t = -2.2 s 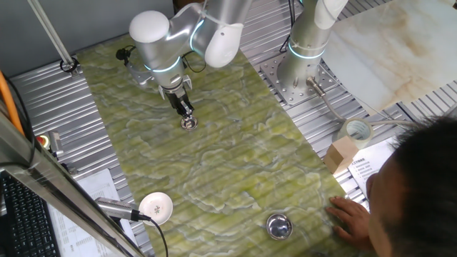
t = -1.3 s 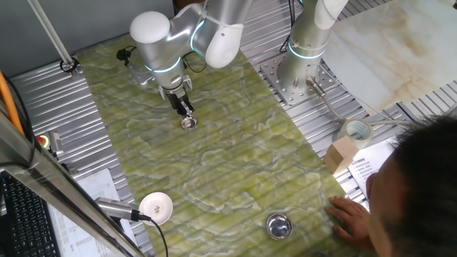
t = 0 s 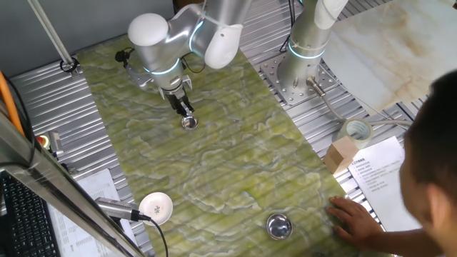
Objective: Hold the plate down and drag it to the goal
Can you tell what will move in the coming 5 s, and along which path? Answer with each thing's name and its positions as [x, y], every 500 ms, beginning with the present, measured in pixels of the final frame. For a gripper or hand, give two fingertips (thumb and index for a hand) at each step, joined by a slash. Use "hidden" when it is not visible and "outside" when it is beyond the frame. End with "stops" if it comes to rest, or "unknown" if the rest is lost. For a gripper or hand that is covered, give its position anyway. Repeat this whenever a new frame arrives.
small shiny metal plate: [189, 122] [188, 120] [188, 117] [188, 114] [188, 111] [187, 107] [187, 106] stops
gripper: [184, 114]/[184, 114] [183, 112]/[183, 112] [182, 109]/[182, 109] [182, 107]/[182, 106] [182, 103]/[182, 103] [181, 99]/[181, 98] [181, 98]/[181, 98] stops

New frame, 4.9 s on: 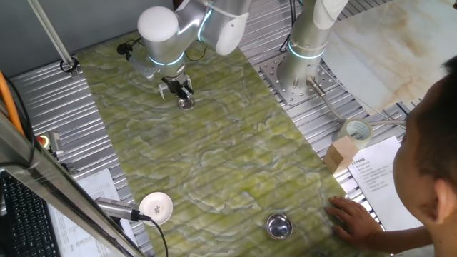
human hand on the right: [334, 228]/[326, 208] [334, 228]/[326, 208] [334, 228]/[326, 208] [334, 228]/[326, 208] [334, 228]/[326, 208] [334, 228]/[326, 208] [334, 228]/[326, 208] [334, 229]/[326, 208] [343, 228]/[335, 211] [382, 208]/[364, 192] outside
human hand on the left: outside outside outside outside outside outside outside [1, 187]/[7, 182] [1, 190]/[16, 184] [1, 196]/[18, 186] [1, 196]/[19, 187]

